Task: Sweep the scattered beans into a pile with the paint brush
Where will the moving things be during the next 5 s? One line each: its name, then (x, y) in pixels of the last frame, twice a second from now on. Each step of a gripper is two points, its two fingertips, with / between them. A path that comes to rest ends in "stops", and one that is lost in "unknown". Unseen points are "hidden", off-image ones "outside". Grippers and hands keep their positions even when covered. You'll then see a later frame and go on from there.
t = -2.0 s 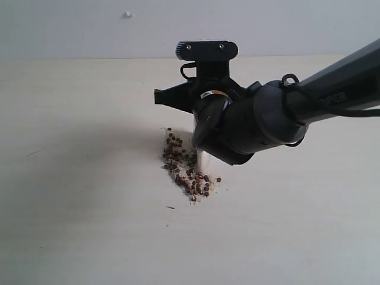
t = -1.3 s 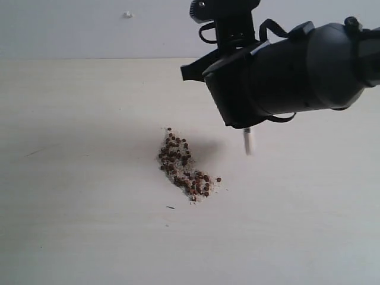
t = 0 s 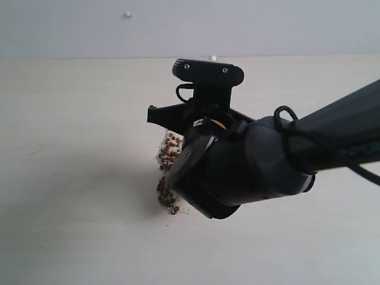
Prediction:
white wooden paint brush: (194, 147) (215, 123) (187, 150) (203, 123) (264, 100) (226, 150) (203, 138) (195, 108) (168, 109) (155, 90) (164, 143)
robot's right gripper: (202, 100)/(209, 101) (220, 78)/(227, 77) (185, 106)/(192, 106) (200, 73)/(207, 72) (268, 43)/(277, 40) (209, 108)/(215, 105) (179, 99)/(185, 98) (181, 56)/(188, 53) (120, 92)/(124, 83) (97, 102)/(98, 92) (128, 146)/(129, 139)

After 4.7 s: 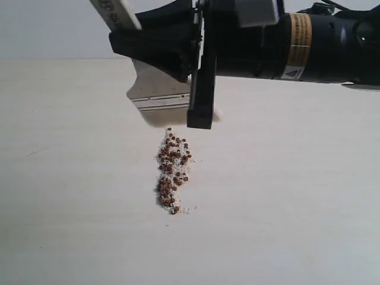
white wooden paint brush: (156, 74) (169, 189) (159, 190) (159, 169) (156, 171) (158, 162) (160, 148) (153, 129) (150, 133) (154, 136) (159, 137)
brown beans with white grains: (172, 172) (172, 172) (172, 172) hidden (173, 167) (173, 165) (173, 162) stops
robot's right gripper: (110, 41)/(113, 32) (131, 166)/(132, 160) (119, 173)/(122, 167) (130, 137)/(134, 133) (130, 136)/(134, 134) (139, 135)/(143, 131) (135, 116)/(139, 113) (120, 94)/(125, 91) (122, 107)/(126, 105) (131, 108)/(135, 107) (146, 104)/(151, 103)

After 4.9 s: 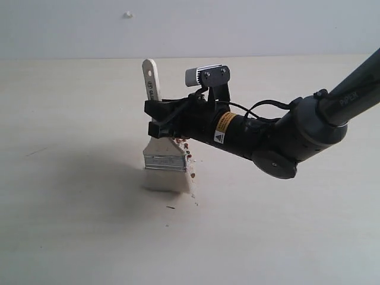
white wooden paint brush: (163, 140) (144, 126) (172, 158) (181, 178) (175, 171) (167, 149) (167, 109) (164, 67) (173, 62) (168, 78) (160, 99)
robot's right gripper: (146, 106)/(150, 105) (109, 100)/(112, 96) (144, 153)/(143, 146) (150, 180)/(149, 173) (140, 157)/(140, 151) (135, 147)/(135, 142) (125, 88)/(125, 82) (128, 22)/(131, 17) (150, 43)/(153, 38) (143, 60)/(145, 55) (135, 83)/(136, 78)

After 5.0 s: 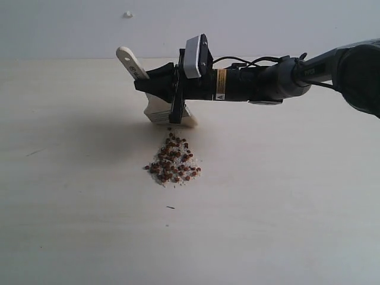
white wooden paint brush: (160, 99) (160, 107) (159, 107) (159, 101) (159, 100) (158, 101) (152, 101) (150, 107) (154, 93) (214, 69) (266, 106)
robot's right gripper: (135, 83)/(136, 78) (134, 93)/(135, 89) (133, 92)/(134, 89) (133, 76)/(134, 72) (133, 89)/(133, 85) (129, 71)/(130, 66) (122, 85)/(123, 80) (121, 98)/(122, 94) (118, 84)/(119, 80) (194, 23)/(197, 25) (257, 73)/(261, 75)

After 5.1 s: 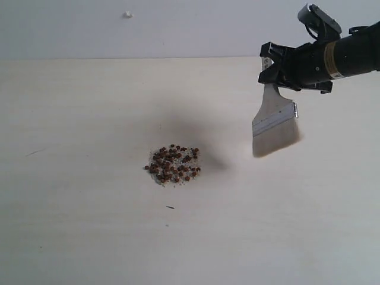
white wooden paint brush: (274, 116) (269, 167) (249, 189) (240, 200) (238, 204) (239, 204) (243, 202) (248, 200) (252, 197) stops
robot's right gripper: (258, 79)/(262, 81) (240, 128)/(244, 131) (227, 153)/(231, 156) (225, 154)/(229, 157) (220, 161)/(225, 163) (217, 161)/(221, 163) (221, 160)/(225, 163) (221, 159)/(229, 163) (233, 157)/(247, 162) (228, 137)/(245, 141) (288, 96)/(288, 96)

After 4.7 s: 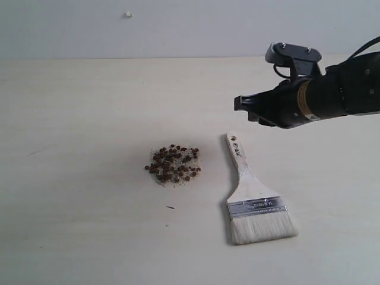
robot's right gripper: (247, 115)/(257, 116) (312, 104)/(312, 104) (351, 88)/(351, 88) outside outside outside outside stops

